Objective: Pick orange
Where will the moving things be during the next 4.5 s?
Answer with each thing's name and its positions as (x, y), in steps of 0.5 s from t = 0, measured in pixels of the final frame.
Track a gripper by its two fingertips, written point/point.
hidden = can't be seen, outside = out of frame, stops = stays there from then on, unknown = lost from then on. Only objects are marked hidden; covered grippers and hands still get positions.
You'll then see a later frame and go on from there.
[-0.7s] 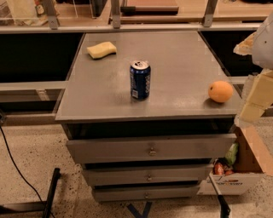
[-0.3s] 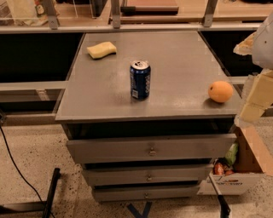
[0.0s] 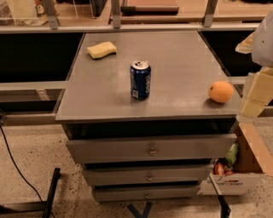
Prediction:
robot gripper: (236, 50)/(244, 119) (236, 43)/(244, 108) (232, 45)/(243, 104) (226, 50)/(240, 104) (222, 55)/(238, 105) (219, 61)/(235, 106) (217, 65)/(233, 108) (216, 72)/(228, 106) (218, 80)/(224, 102) (218, 79)/(224, 102)

